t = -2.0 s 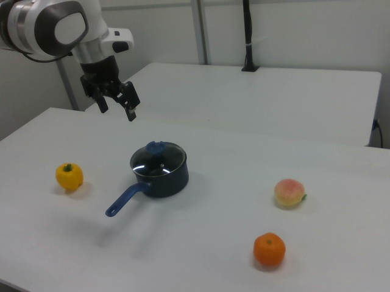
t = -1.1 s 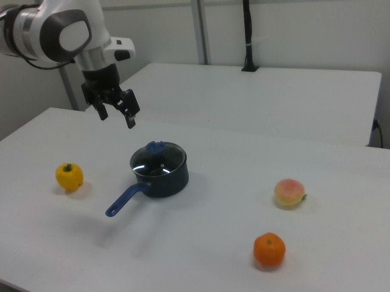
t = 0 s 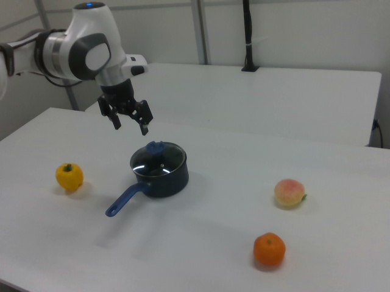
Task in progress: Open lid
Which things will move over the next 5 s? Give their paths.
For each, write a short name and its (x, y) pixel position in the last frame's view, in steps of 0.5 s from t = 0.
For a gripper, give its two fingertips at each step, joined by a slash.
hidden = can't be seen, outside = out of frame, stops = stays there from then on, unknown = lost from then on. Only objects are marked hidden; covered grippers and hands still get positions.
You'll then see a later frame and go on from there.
glass lid with blue knob: (158, 159) (158, 159) (158, 159) (158, 159) (158, 159) (155, 153) (152, 148) (152, 148) (156, 156) (160, 165) (159, 201)
gripper: (145, 134)/(120, 128) (159, 140)/(134, 137) (169, 146)/(144, 144) (169, 151)/(145, 150) (167, 153)/(148, 152) (165, 153)/(149, 153) (164, 148)/(148, 148) (161, 134)/(144, 134) (163, 131)/(145, 132) (174, 155)/(155, 155) (179, 206)/(158, 207)

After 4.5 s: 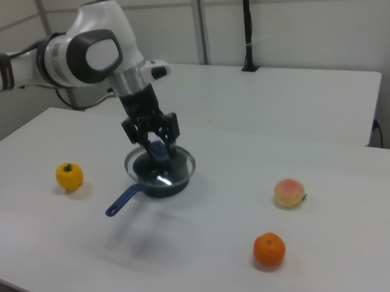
glass lid with blue knob: (160, 165) (159, 202) (158, 240) (159, 246) (161, 247) (163, 247) stops
gripper: (174, 156)/(155, 156) (179, 207)/(158, 209) (172, 235)/(152, 236) (170, 234)/(154, 235) (169, 235)/(153, 236) (171, 233)/(149, 234) (176, 230)/(151, 231) (174, 196)/(150, 192) (137, 147)/(114, 138) (106, 125)/(82, 115) (110, 117)/(85, 109)

